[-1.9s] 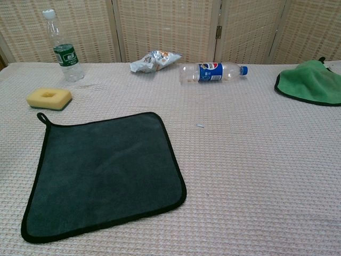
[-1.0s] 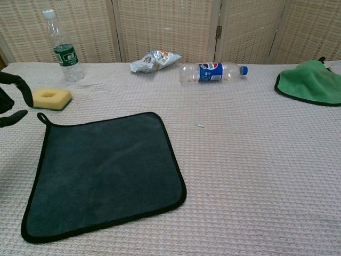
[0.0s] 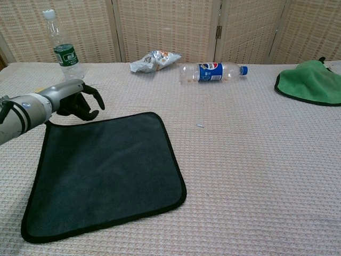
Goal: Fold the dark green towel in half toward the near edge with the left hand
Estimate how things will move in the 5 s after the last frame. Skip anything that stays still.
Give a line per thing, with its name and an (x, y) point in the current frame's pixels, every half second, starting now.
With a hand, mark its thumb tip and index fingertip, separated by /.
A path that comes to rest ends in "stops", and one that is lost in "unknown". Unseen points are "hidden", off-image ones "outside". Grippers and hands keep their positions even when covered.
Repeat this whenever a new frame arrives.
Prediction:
dark green and yellow towel: (103, 174) (103, 174) (103, 174) (103, 174) (103, 174) (103, 173) (103, 172) (103, 180) (104, 189) (105, 192) (105, 193)
left robot hand: (99, 111)/(103, 109) (104, 126)/(106, 116) (104, 127)/(104, 118) (104, 127)/(106, 118) (105, 127)/(105, 119) (104, 124)/(104, 118) (104, 127)/(105, 121) (102, 149)/(104, 143) (110, 172)/(113, 165) (113, 188)/(116, 181) (108, 198)/(111, 191)

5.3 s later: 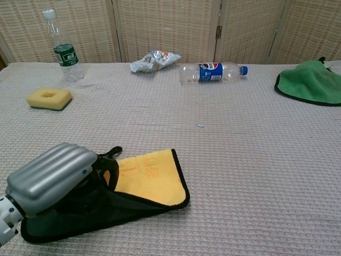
left robot hand: (107, 198)/(111, 191) (96, 192)/(123, 154) (82, 157)/(97, 143) (85, 156)/(96, 151) (88, 156)/(98, 153) (88, 157)/(94, 156) (86, 161)/(88, 159) (74, 169)/(77, 167) (55, 167)/(67, 157) (44, 165)/(69, 144) (51, 183)/(73, 169)

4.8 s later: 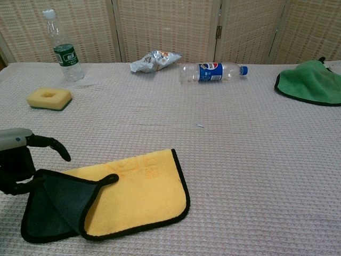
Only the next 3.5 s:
left robot hand: (45, 180)/(69, 161) (49, 188)/(68, 178) (25, 191)/(40, 185) (8, 188)/(25, 181) (31, 194)/(57, 176) (51, 201)/(73, 186) (35, 192)/(53, 180) (10, 158)/(27, 138)

